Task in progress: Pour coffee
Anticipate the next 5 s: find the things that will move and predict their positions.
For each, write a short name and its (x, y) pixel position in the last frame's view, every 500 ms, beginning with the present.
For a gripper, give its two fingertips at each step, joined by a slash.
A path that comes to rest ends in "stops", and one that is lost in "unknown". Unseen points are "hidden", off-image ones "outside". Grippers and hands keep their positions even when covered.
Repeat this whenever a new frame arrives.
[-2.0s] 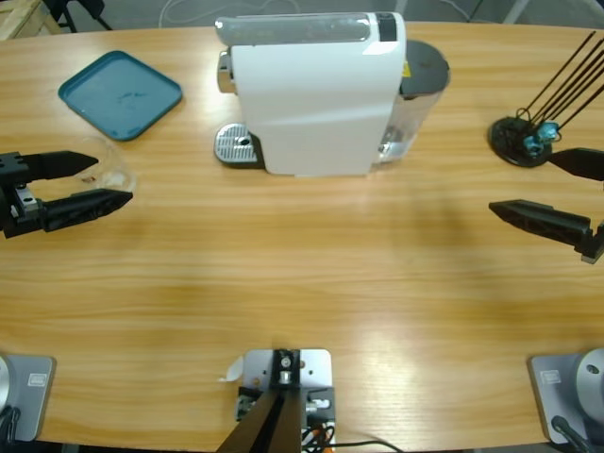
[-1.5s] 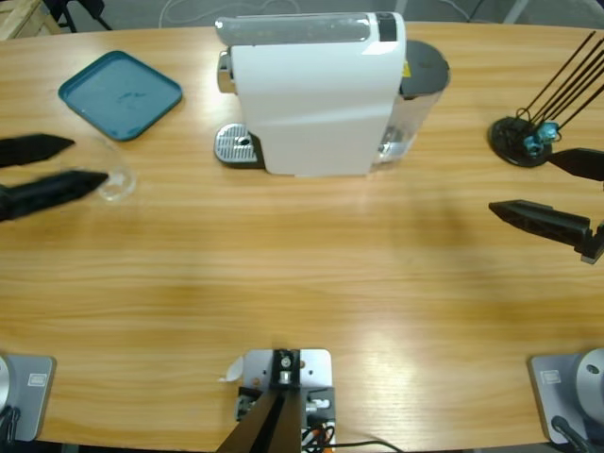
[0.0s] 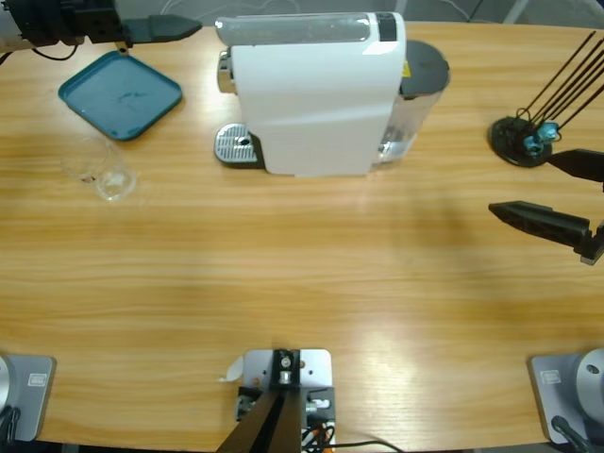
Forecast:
silver coffee machine lever: (293, 29) (293, 29) (294, 29) (308, 24) (364, 11) stops
robot's left gripper: (171, 18)/outside (187, 14)/outside (201, 9)/(201, 9) outside outside outside outside outside/(28, 49) outside/(43, 61) outside/(47, 70) outside/(50, 69)
robot's right gripper: (520, 211)/(570, 165) (520, 211)/(570, 165) (520, 211)/(569, 165) (520, 211)/(569, 165) (520, 211)/(569, 165) (550, 165)/outside (582, 127)/outside (557, 133)/(598, 137) (542, 132)/(580, 137) (539, 135)/(576, 140) (543, 133)/(572, 137)

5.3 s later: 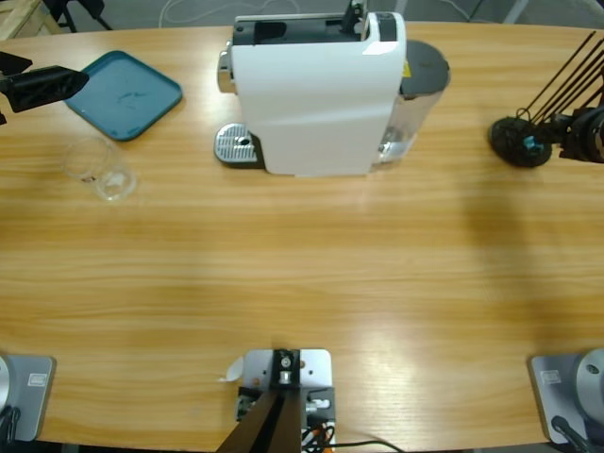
blue coffee capsule: hidden hidden (560, 113) (590, 87) (569, 111) (549, 133) (549, 133) (549, 133) (548, 132) (546, 131) (564, 109)
robot's left gripper: outside/(53, 71) outside/(53, 71) (2, 53)/(57, 70) (5, 53)/(60, 71) (7, 55)/(62, 73) (18, 58)/(73, 77) (32, 63)/(86, 82) stops
robot's right gripper: (552, 137)/(563, 138) (550, 137)/(555, 138) (570, 125)/(576, 126) outside outside (574, 115)/outside (549, 128)/(578, 132) (545, 132)/(573, 136) (545, 136)/(564, 138) (555, 139)/(555, 139) (566, 129)/(566, 129)

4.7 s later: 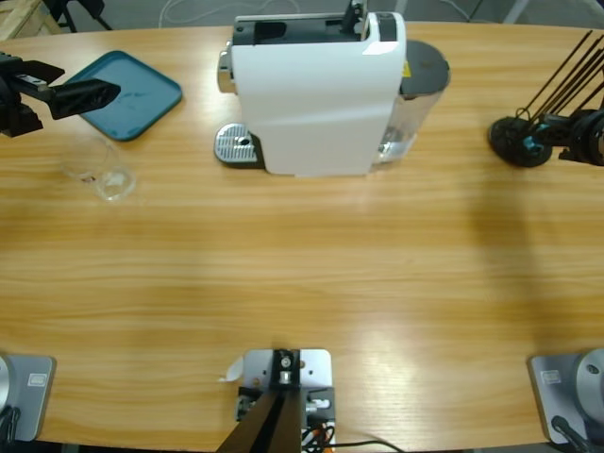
blue coffee capsule: (545, 130) (577, 95) hidden (398, 102) (278, 40) (246, 18) (248, 21) (255, 23) (262, 25) hidden hidden
robot's left gripper: (36, 64)/(90, 83) (35, 61)/(90, 80) (35, 59)/(90, 78) (48, 62)/(102, 83) (54, 74)/(107, 102) (60, 74)/(112, 103) (60, 75)/(112, 104) (61, 75)/(113, 104) (60, 75)/(113, 105) (64, 77)/(116, 107) (69, 81)/(120, 112)
robot's right gripper: (555, 138)/(555, 138) (593, 103)/(593, 103) outside (499, 100)/(499, 100) (266, 24)/(266, 24) outside (268, 10)/(268, 10) (277, 4)/(277, 4) (277, 32)/outside (269, 26)/outside outside

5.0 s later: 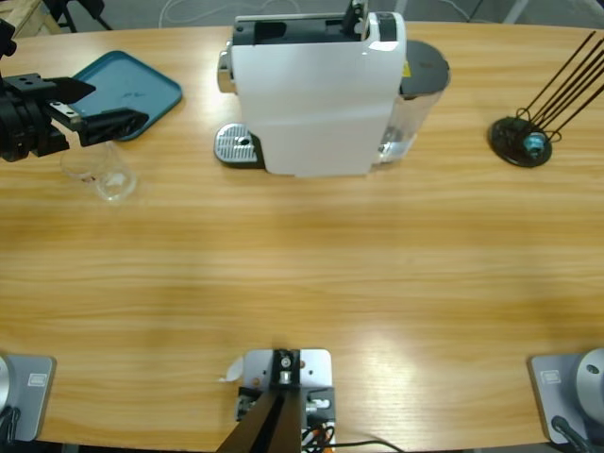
silver coffee machine lever: (364, 11) (364, 11) (355, 11) (334, 10) (307, 11) (286, 13) (286, 20) (289, 24) (293, 29) stops
robot's left gripper: (69, 81)/(120, 112) (70, 82)/(120, 113) (72, 83)/(122, 114) (74, 85)/(125, 116) (76, 86)/(126, 117) (77, 93)/(127, 124) (77, 93)/(127, 124) (77, 96)/(127, 128) (77, 97)/(127, 129) (74, 96)/(122, 126) (44, 76)/(96, 106)
robot's right gripper: outside outside outside outside outside outside (286, 10)/(286, 10) (286, 14)/(286, 14) (269, 38)/(269, 38) (307, 33)/(332, 9) (365, 61)/outside

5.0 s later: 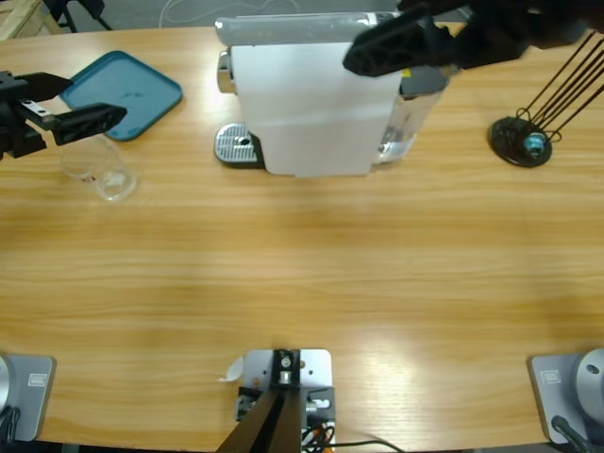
clear glass cup: (99, 169) (99, 169) (99, 169) (97, 168) (95, 166) (133, 143) (180, 120) (225, 120) stops
robot's left gripper: (44, 76)/(96, 106) (34, 135)/(85, 150) (23, 150)/(75, 161) (48, 159)/(99, 168) (70, 162)/(103, 167) (99, 126)/(125, 138) (164, 110)/(185, 123) (205, 101)/(237, 127) (205, 110)/(239, 139) (191, 107)/(226, 138) (120, 111)/(158, 143)
robot's right gripper: (365, 61)/outside (439, 166)/(494, 99) (439, 176)/(492, 110) (446, 178)/(499, 111) (450, 165)/(505, 103) (456, 168)/(510, 109) (511, 192)/(562, 137) (525, 199)/(576, 145) (526, 199)/(577, 145) (546, 202)/(596, 146) (602, 196)/outside

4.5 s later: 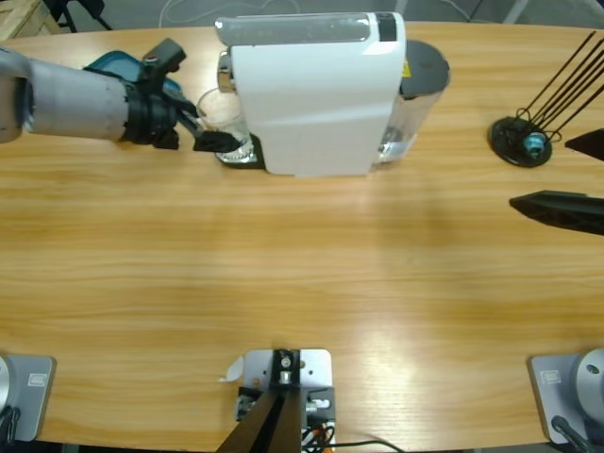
robot's left gripper: (191, 107)/(226, 138) (120, 111)/(158, 143) (60, 100)/(99, 137) (61, 139)/(99, 178) (62, 144)/(100, 184) (62, 145)/(100, 184) (62, 144)/(100, 184) (63, 142)/(101, 182) (63, 142)/(101, 181) (64, 145)/(103, 184) (76, 153)/(114, 191)
robot's right gripper: (546, 202)/(596, 146) (602, 196)/outside (533, 146)/(533, 146) (462, 41)/(462, 41) outside outside outside outside (404, 5)/(404, 5) (441, 8)/outside (547, 183)/(575, 141)

